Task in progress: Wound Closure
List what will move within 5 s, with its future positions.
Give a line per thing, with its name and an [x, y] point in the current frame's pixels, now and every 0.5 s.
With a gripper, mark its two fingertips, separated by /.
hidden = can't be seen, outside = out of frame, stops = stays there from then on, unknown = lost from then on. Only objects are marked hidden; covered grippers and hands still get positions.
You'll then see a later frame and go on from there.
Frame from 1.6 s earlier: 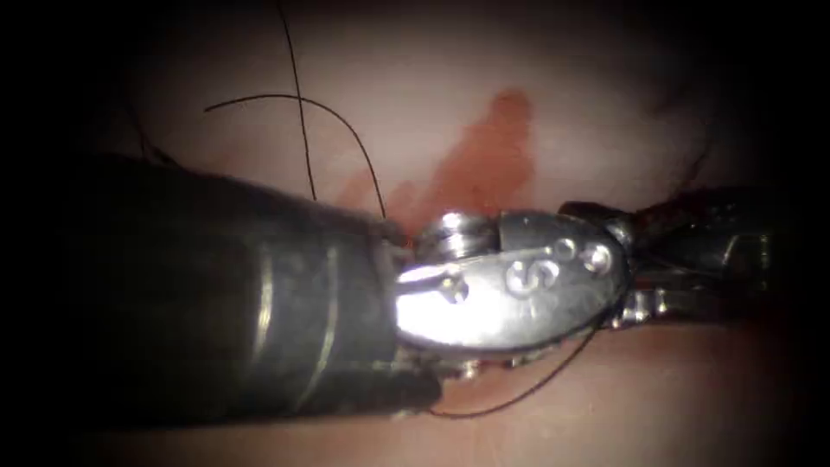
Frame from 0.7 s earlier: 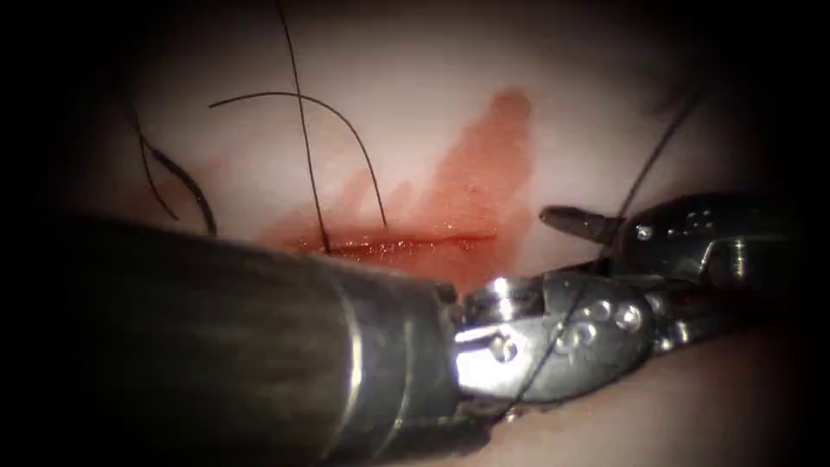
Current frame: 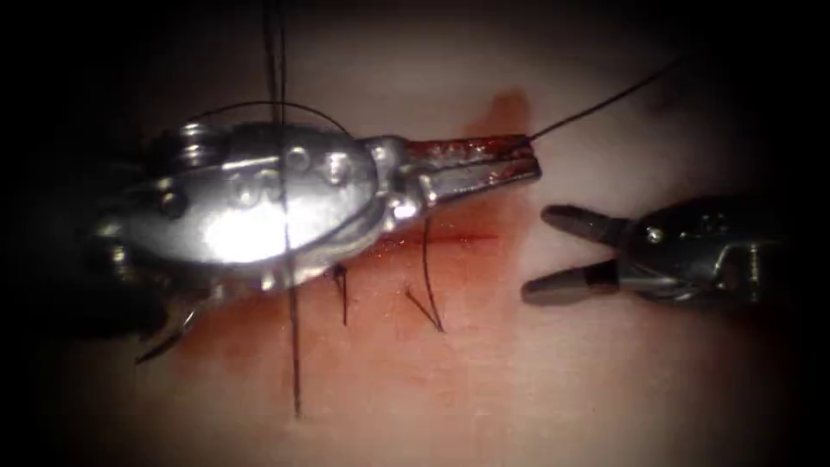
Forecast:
black suture thread: [357, 188] [349, 192] [342, 195] [334, 205] [327, 225] [320, 245] [318, 253] [318, 253] [316, 253] [315, 250] [321, 247]
left gripper: [532, 144]/[538, 169] [511, 143]/[519, 168] [491, 142]/[499, 167] [468, 124]/[486, 170] [442, 81]/[482, 180] [416, 38]/[478, 189] [409, 25]/[476, 178] [417, 12]/[480, 151] [393, 8]/[456, 149] [379, 31]/[416, 115] [392, 56]/[402, 83]
right gripper: [543, 214]/[524, 294] [466, 235]/[454, 291] [389, 257]/[384, 288] [349, 283]/[349, 300] [366, 317]/[365, 332] [382, 350]/[381, 365] [374, 387]/[372, 401] [362, 404]/[360, 419] [364, 404]/[362, 419] [366, 403]/[364, 418] [372, 388]/[371, 403]

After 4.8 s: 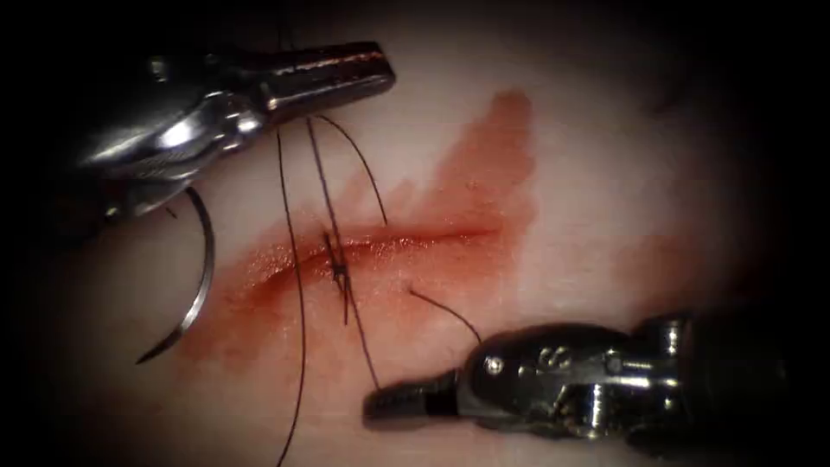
black suture thread: [315, 246] [329, 249] [343, 251] [357, 253] [358, 253] [360, 253] [349, 246] [335, 237] [321, 229] [316, 223] [313, 217]
left gripper: [383, 51]/[393, 77] [406, 65]/[417, 92] [430, 80]/[441, 108] [454, 95]/[464, 123] [454, 93]/[464, 120] [454, 92]/[463, 116] [444, 123]/[452, 145] [434, 160]/[441, 181] [425, 196]/[430, 217] [446, 183]/[451, 207] [474, 158]/[480, 185]
right gripper: [366, 403]/[364, 418] [381, 365]/[380, 381] [396, 326]/[396, 343] [411, 288]/[411, 306] [353, 298]/[353, 316] [296, 307]/[294, 326] [320, 250]/[312, 285] [363, 178]/[348, 234] [406, 106]/[383, 183] [379, 136]/[349, 209] [333, 190]/[297, 254]

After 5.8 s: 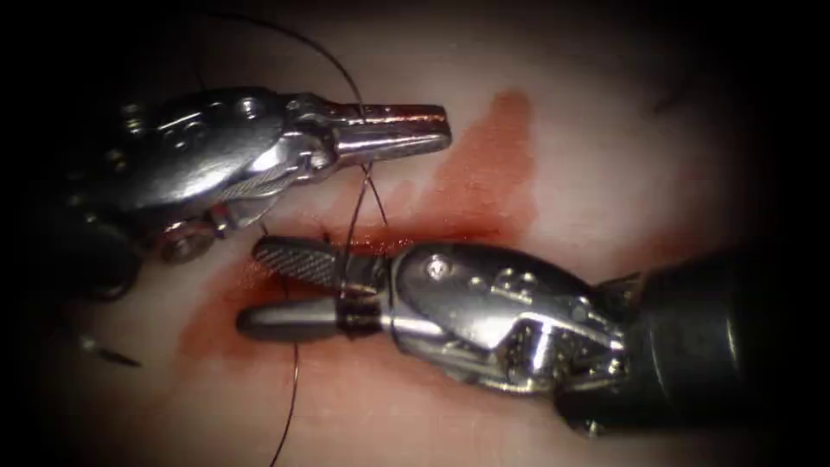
black suture thread: [315, 208] [307, 221] [300, 234] [293, 234] [290, 235] [288, 236] [288, 236] [292, 240] [296, 252] stops
curved metal needle: [86, 275] [86, 275] [86, 275] hidden hidden hidden hidden [86, 275] [162, 264] [196, 261] [197, 262]
left gripper: [445, 113]/[450, 137] [406, 156]/[409, 177] [370, 192]/[373, 212] [366, 219]/[369, 239] [366, 230]/[370, 250] [366, 237]/[370, 258] [366, 237]/[370, 258] [340, 185]/[345, 206] outside outside outside
right gripper: [255, 248]/[237, 322] [252, 260]/[245, 331] [269, 225]/[265, 283] [346, 157]/[337, 207] [359, 138]/[335, 194] [353, 132]/[311, 197] [326, 167]/[320, 180] [367, 169]/[359, 184] [364, 224]/[357, 240] [383, 286]/[376, 300] [402, 327]/[394, 340]

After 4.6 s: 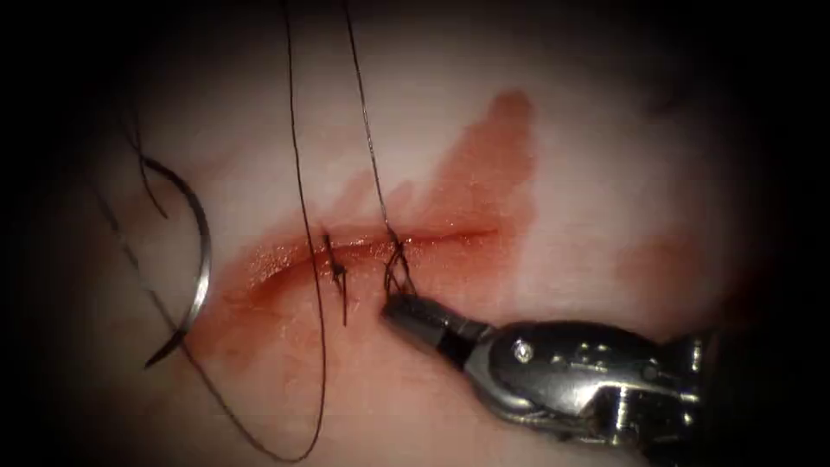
black suture thread: [292, 253] [296, 246] [309, 244] [314, 239] [315, 240] [309, 251] [326, 274] [341, 274] [347, 278] [349, 276] [346, 267]
left gripper: outside outside outside outside outside outside outside outside [318, 102]/[326, 139] [363, 208]/[371, 241] [395, 248]/[404, 276]
right gripper: [389, 300]/[383, 313] [405, 333]/[397, 346] [385, 410]/[377, 425] outside outside outside [594, 279]/[555, 396] [679, 265]/[673, 394] [422, 283]/[422, 324] [261, 230]/[259, 247] [262, 164]/[259, 183]

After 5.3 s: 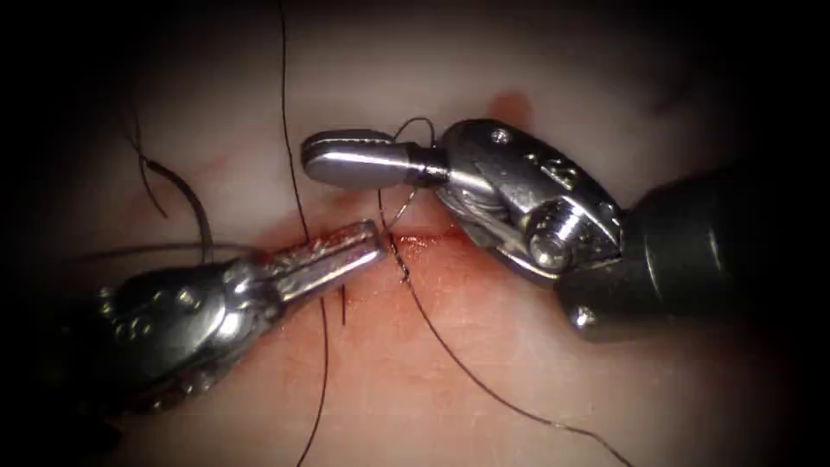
left gripper: [373, 227]/[383, 252] [386, 212]/[394, 235] [398, 197]/[406, 219] [396, 202]/[403, 224] [393, 206]/[401, 228] [390, 211]/[397, 233] [376, 208]/[383, 230] [359, 204]/[366, 226] [332, 186]/[340, 208] [318, 226]/[324, 248] [306, 285]/[311, 306]
right gripper: [305, 141]/[303, 161] [355, 204]/[361, 222] [406, 267]/[418, 283] [412, 314]/[457, 339] [419, 361]/[497, 396] [435, 343]/[514, 373] [435, 341]/[519, 366] [431, 342]/[520, 362] [436, 391]/[481, 401] [453, 339]/[468, 346] [445, 268]/[458, 279]

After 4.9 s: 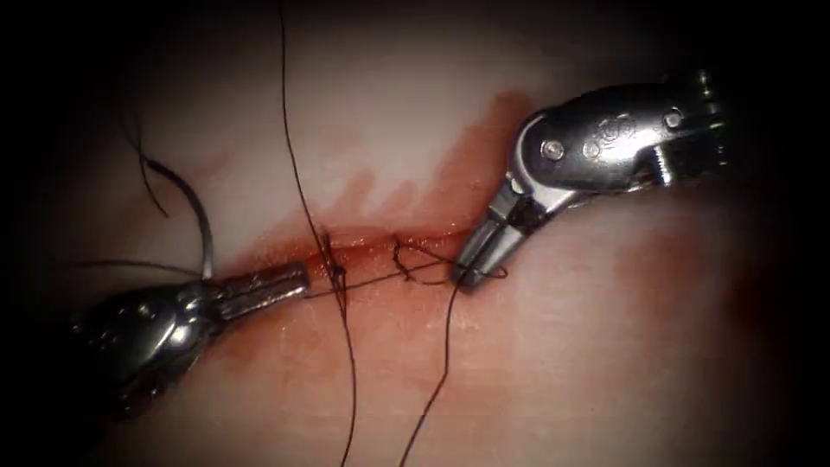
left gripper: [303, 267]/[309, 288] [314, 356]/[320, 377] [323, 428]/[329, 445] [324, 458]/[330, 465] [319, 462]/[325, 465] stops
right gripper: [454, 279]/[468, 289] [410, 224]/[420, 237] [378, 176]/[380, 191] [383, 136]/[381, 149] [396, 108]/[393, 118] [374, 107]/[365, 123] [362, 123]/[322, 170] [388, 64]/[345, 139] [367, 107]/[338, 185] [370, 123]/[350, 204] [391, 112]/[370, 194]

